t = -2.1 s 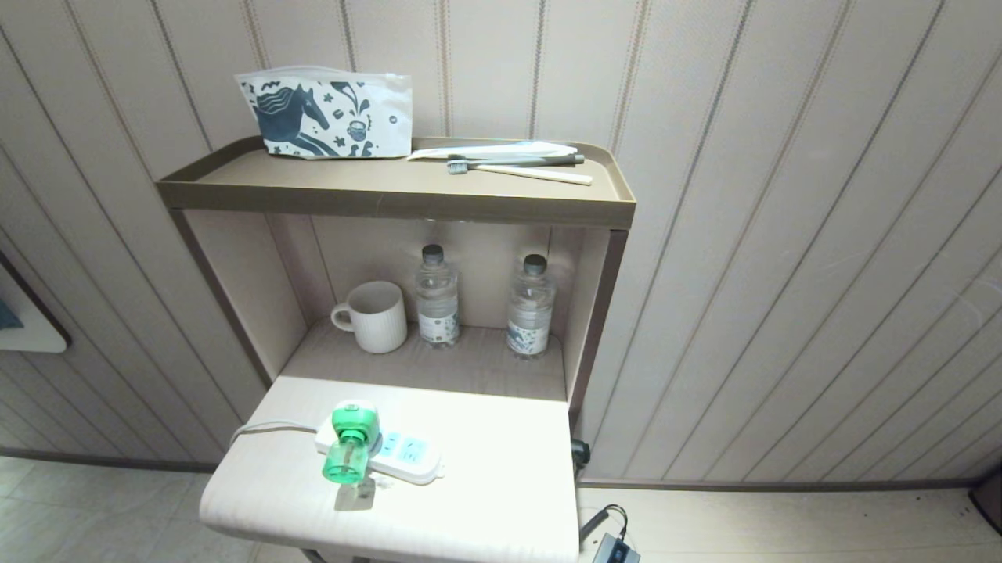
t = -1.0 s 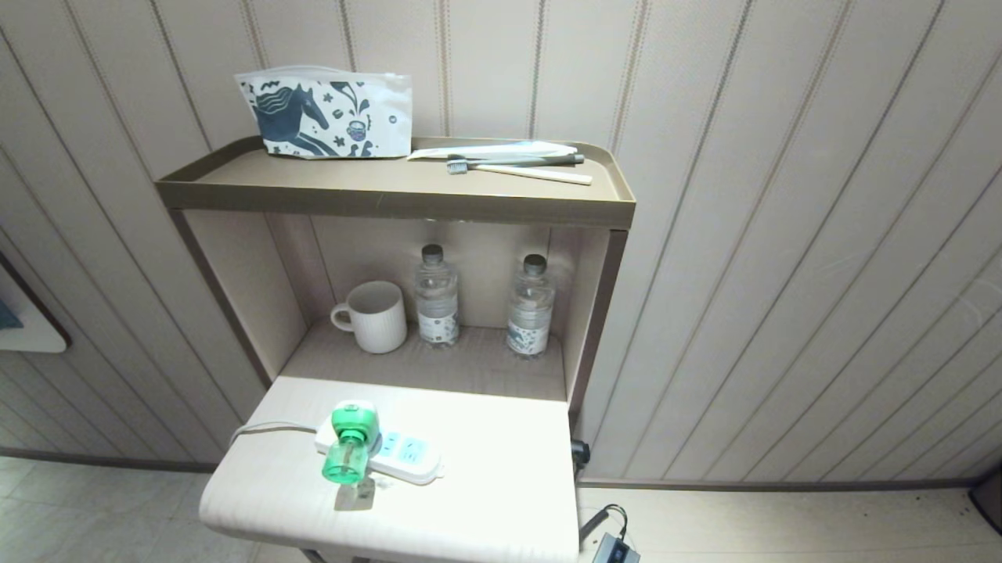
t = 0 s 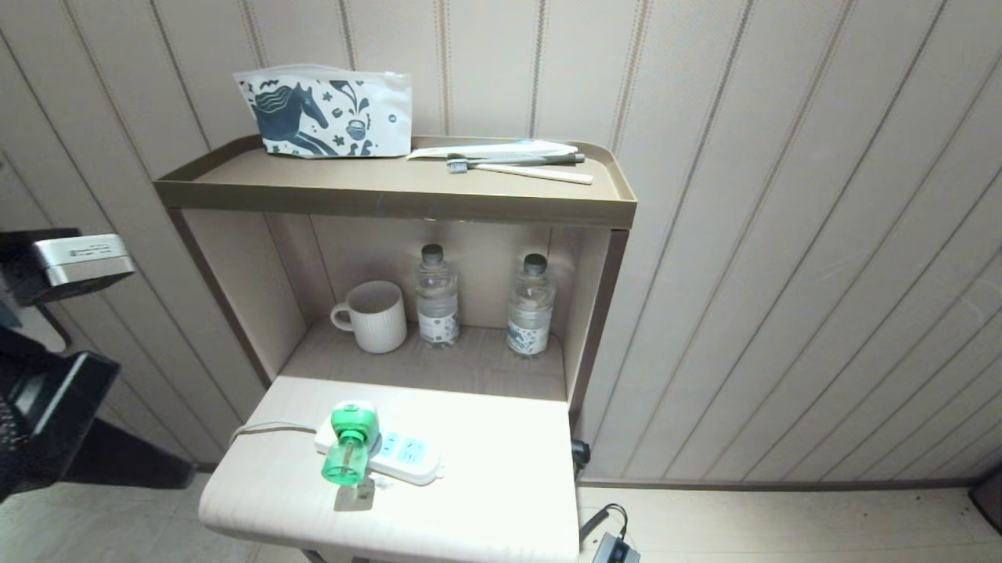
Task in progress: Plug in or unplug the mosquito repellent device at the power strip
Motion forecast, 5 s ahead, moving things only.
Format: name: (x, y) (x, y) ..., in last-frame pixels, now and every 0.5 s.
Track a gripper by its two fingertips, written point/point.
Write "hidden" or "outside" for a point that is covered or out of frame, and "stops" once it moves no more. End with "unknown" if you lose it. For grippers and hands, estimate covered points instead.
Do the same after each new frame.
robot's left gripper: (182, 480)/(185, 479) (233, 441)/(299, 436) (298, 444)/(377, 443) (310, 430)/(390, 426) (307, 430)/(388, 425) (319, 435)/(401, 433) (336, 434)/(388, 432) (341, 431)/(383, 430) (340, 430)/(383, 429) (347, 433)/(391, 434) (351, 430)/(396, 431)
robot's right gripper: outside outside outside outside outside outside outside outside outside (961, 342)/(961, 341) (632, 427)/(634, 425)

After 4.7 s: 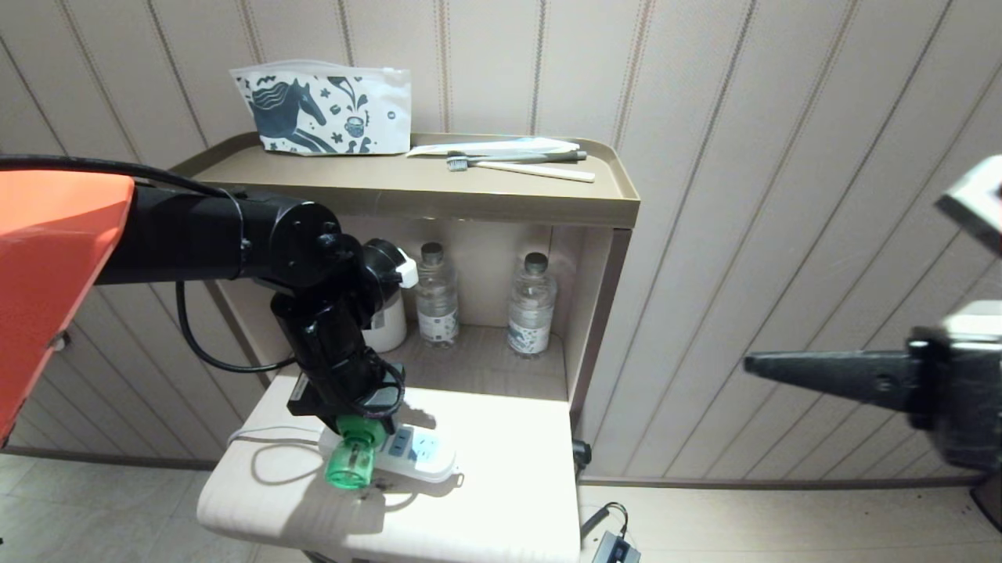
green and white mosquito repellent device: (359, 444) (371, 452) (384, 460) (396, 468) (396, 469) (396, 469) (396, 468) (395, 461) (396, 449) (382, 431) (321, 421)
white power strip: (391, 449) (403, 457) (414, 466) (424, 474) (424, 474) (424, 474) (424, 473) (423, 471) stops
robot's left gripper: (349, 432)/(393, 432) (353, 434)/(398, 435) (368, 441)/(412, 444) (386, 456)/(429, 459) (387, 458)/(430, 461) (387, 457)/(430, 461) (388, 457)/(431, 461) (388, 456)/(431, 460) (389, 436)/(433, 438) (375, 419)/(419, 419) (312, 403)/(360, 398)
robot's right gripper: (744, 365)/(745, 364) (570, 453)/(571, 452) (508, 481)/(510, 479) (489, 481)/(491, 480) (474, 493)/(476, 492) (459, 506)/(461, 504) (453, 489)/(455, 488) (448, 489)/(450, 488) (455, 492)/(456, 491) (460, 490)/(461, 489) (467, 473)/(469, 472)

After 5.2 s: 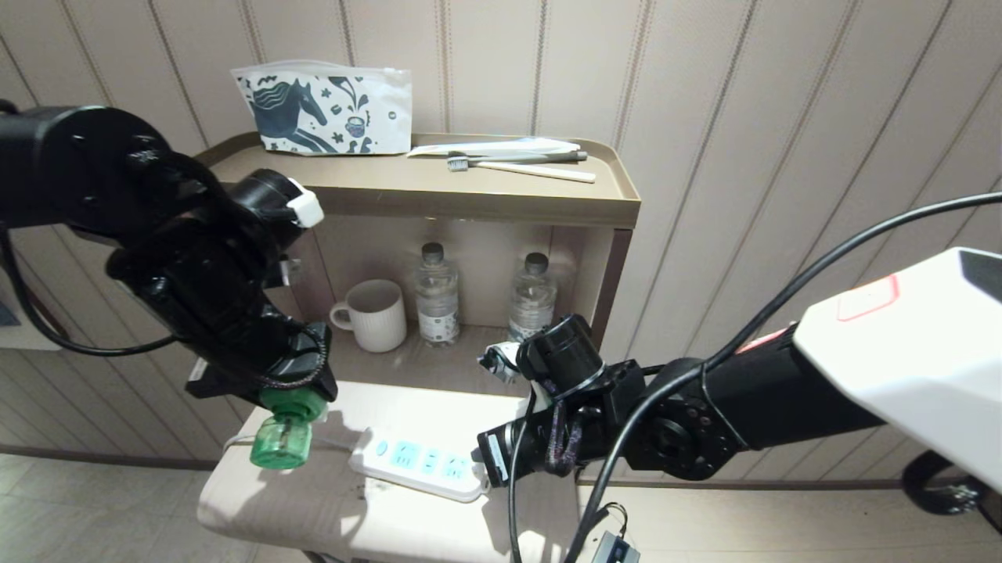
green and white mosquito repellent device: (290, 419) (180, 457) (78, 489) hidden hidden (6, 556) (8, 545) (11, 534) (11, 502) (19, 460) (20, 421)
white power strip: (418, 466) (418, 466) (418, 464) (418, 463) (418, 463) (418, 463) (418, 463) (418, 463) (418, 463) (414, 453) (408, 423)
robot's left gripper: (281, 406)/(332, 399) (165, 423)/(229, 413) (43, 469)/(118, 454) outside outside outside outside outside outside outside/(47, 445) outside/(40, 397)
robot's right gripper: (475, 457)/(477, 456) (522, 388)/(524, 387) (789, 353)/(791, 352) outside outside outside outside outside stops

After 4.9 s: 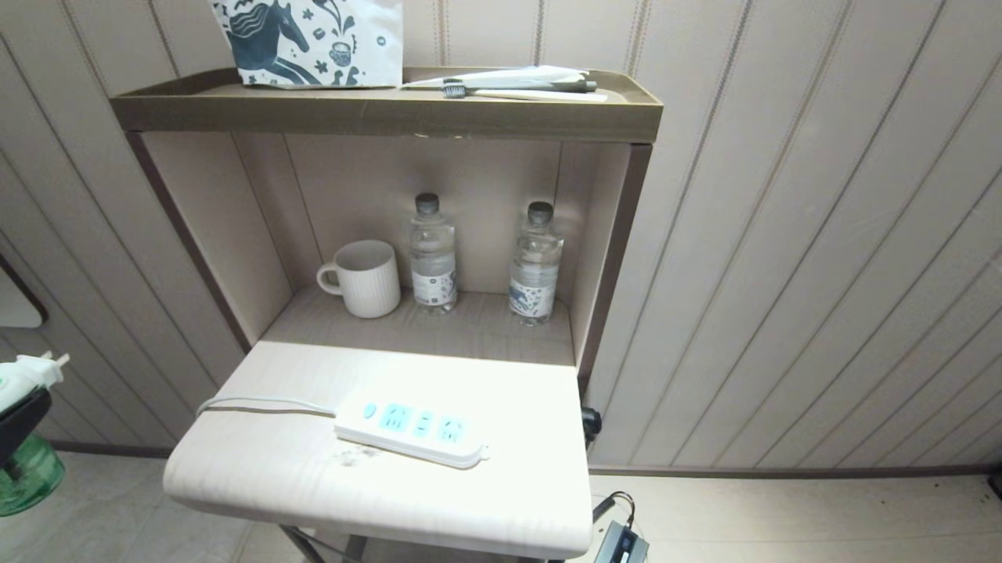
green and white mosquito repellent device: (20, 428) (18, 375) (44, 342) (50, 344) stops
white power strip: (409, 428) (401, 387) (388, 336) (386, 324) stops
robot's left gripper: outside/(45, 404) outside/(30, 337) (8, 310)/(83, 304) (22, 310)/(95, 305) stops

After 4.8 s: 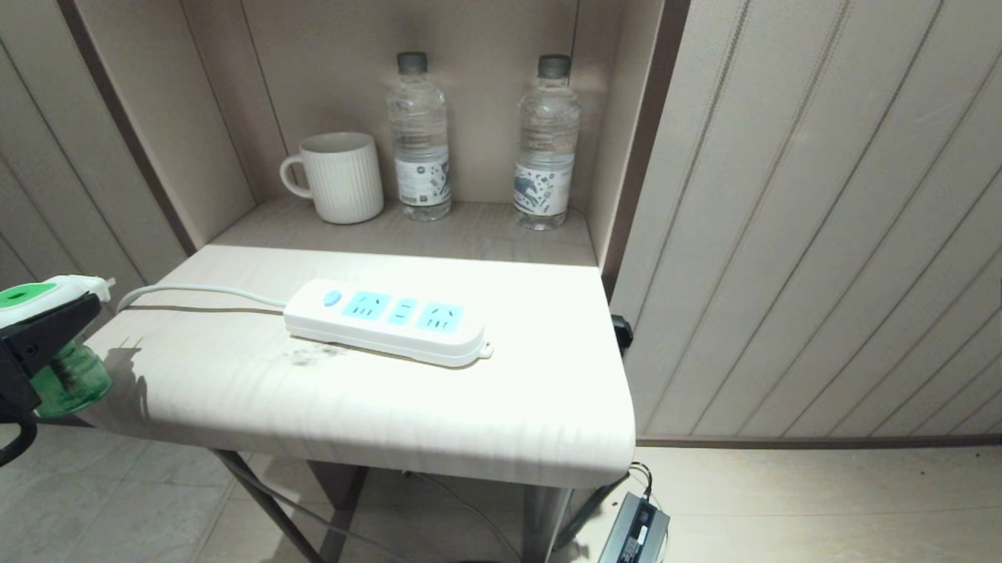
green and white mosquito repellent device: (52, 344) (52, 344) (52, 344) (137, 320) (238, 292) (215, 298) (164, 286) (157, 252) (187, 268) (194, 287) (197, 293)
robot's left gripper: (23, 310)/(96, 305) (23, 311)/(96, 305) (23, 310)/(96, 305) (146, 281)/(203, 268) (228, 302)/(277, 287) (199, 299)/(253, 286) (148, 279)/(209, 268) (135, 229)/(203, 226) (179, 240)/(243, 244) (179, 271)/(242, 275) (181, 263)/(244, 265)

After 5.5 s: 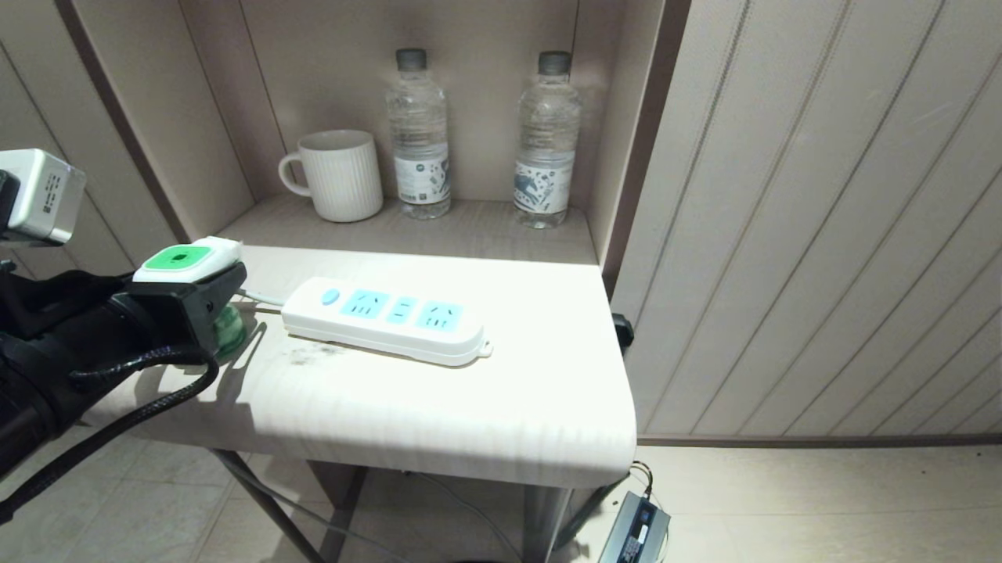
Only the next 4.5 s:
green and white mosquito repellent device: (199, 296) (201, 292) (214, 283) stops
robot's left gripper: (187, 278)/(248, 280) (188, 275)/(249, 276) (198, 265)/(258, 265) (205, 266)/(264, 266) (196, 260)/(266, 259) (183, 259)/(281, 258) (136, 242)/(254, 238) (4, 133)/(134, 125) outside outside

